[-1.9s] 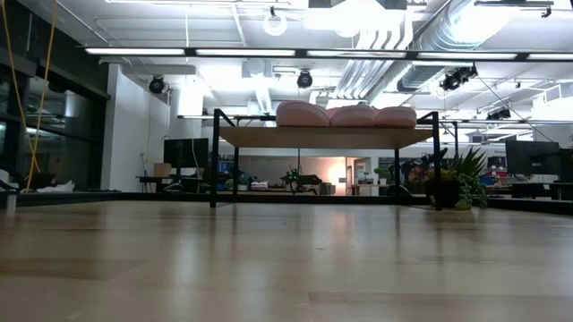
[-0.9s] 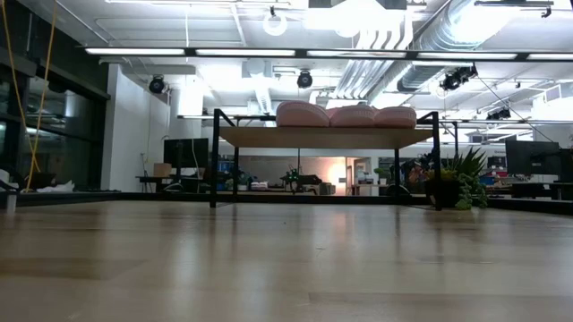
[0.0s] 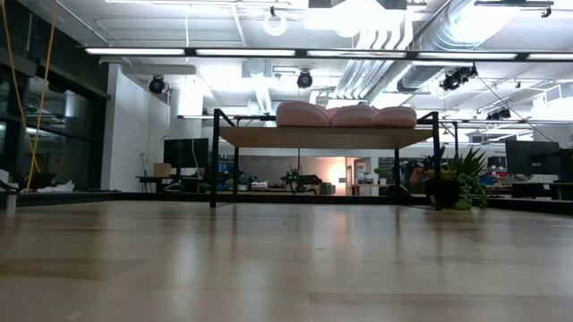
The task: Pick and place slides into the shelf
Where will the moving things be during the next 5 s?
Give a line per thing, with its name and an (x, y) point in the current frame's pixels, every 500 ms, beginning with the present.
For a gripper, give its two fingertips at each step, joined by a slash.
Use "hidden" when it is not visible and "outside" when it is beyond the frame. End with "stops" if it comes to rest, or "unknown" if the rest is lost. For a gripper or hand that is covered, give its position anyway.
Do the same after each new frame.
pink slide sandal: hidden hidden hidden (247, 8) (244, 14) (249, 26) (254, 34) (258, 48) (258, 73) (255, 82) (256, 88)
robot's left gripper: outside outside outside outside outside outside outside (252, 15)/(251, 16) (250, 46)/(250, 47) (244, 65)/(243, 66) (245, 69)/(244, 69)

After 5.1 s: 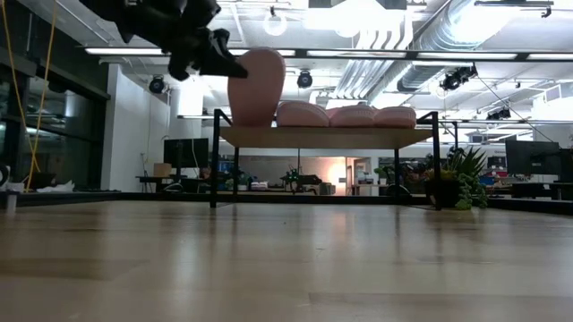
pink slide sandal: (256, 89) (257, 93) (251, 102) (248, 106) (247, 109) (247, 110) (247, 112) (247, 115) stops
robot's left gripper: (246, 74)/(245, 75) (247, 87)/(246, 88) (241, 99)/(240, 100) (239, 101)/(237, 104) (236, 107)/(230, 111) (233, 106)/(227, 108) (232, 94)/(223, 90) (239, 85)/(236, 85) (246, 117)/(243, 118) (244, 90)/(241, 90) (246, 50)/(240, 43)
robot's right gripper: outside outside outside outside outside outside outside/(294, 0) outside/(291, 2) outside/(291, 1) outside/(291, 2) outside

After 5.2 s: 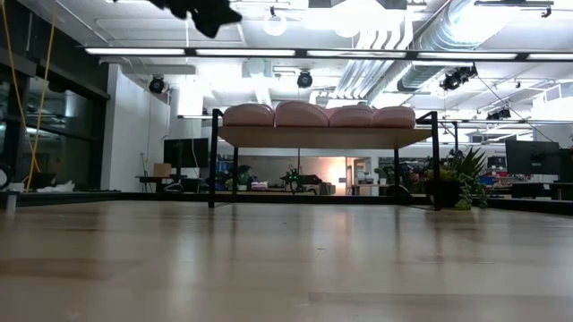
robot's left gripper: (240, 19)/(230, 8) outside outside outside outside outside outside outside outside outside outside

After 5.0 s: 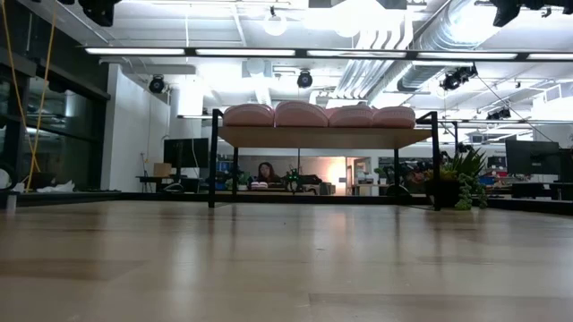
robot's left gripper: outside outside outside outside outside (125, 2)/outside (139, 16)/(127, 3) (143, 22)/(132, 10) (149, 42)/(141, 31) (151, 65)/(143, 57) (152, 75)/(144, 68)
robot's right gripper: outside outside outside (462, 6)/(457, 14) (458, 16)/(451, 25) (457, 17)/(451, 25) (463, 4)/(453, 13) (450, 29)/(444, 37) (450, 34)/(443, 42) (445, 67)/(438, 73) (446, 83)/(439, 87)

